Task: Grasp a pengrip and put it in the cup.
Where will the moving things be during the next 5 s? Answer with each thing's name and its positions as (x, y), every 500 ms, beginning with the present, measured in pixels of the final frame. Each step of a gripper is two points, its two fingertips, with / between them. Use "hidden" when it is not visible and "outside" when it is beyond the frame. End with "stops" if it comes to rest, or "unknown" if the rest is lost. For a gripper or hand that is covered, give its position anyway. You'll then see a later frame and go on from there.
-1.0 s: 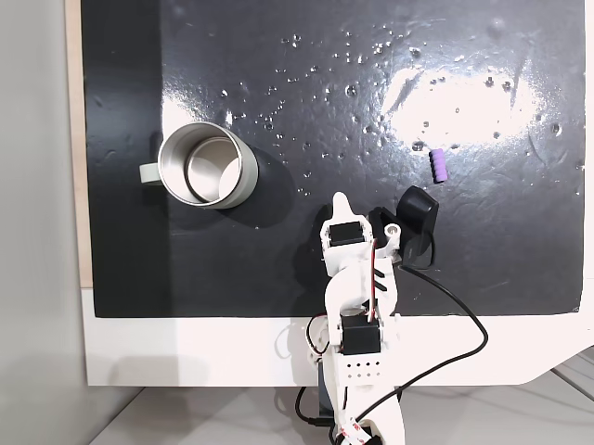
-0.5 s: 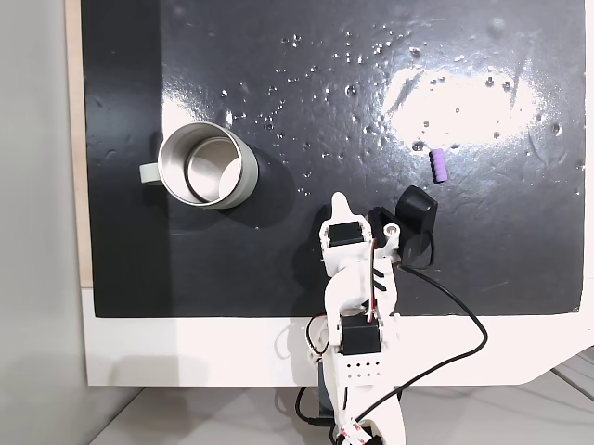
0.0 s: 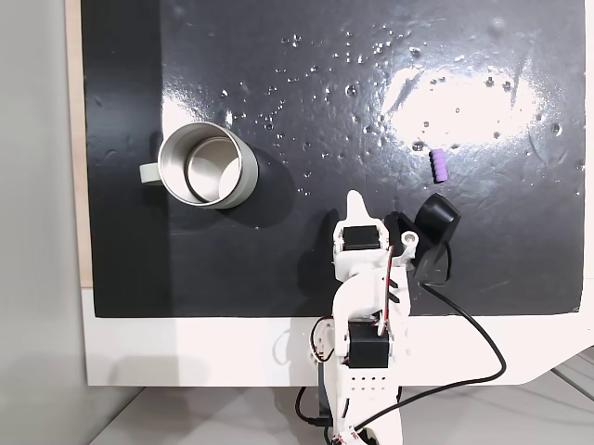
purple pen grip: (438, 165) (438, 165) (438, 165) (438, 165) (438, 165) hidden hidden (341, 137) hidden (198, 161) hidden
gripper: (361, 192)/(361, 192) (407, 184)/(407, 184) (427, 176)/(428, 174) (435, 179)/(455, 161) (438, 178)/(468, 151) (436, 178)/(438, 176) (422, 157)/(423, 156) (314, 137)/(314, 136) (217, 148)/(216, 147) (207, 148)/(198, 133) (212, 145)/(185, 99)

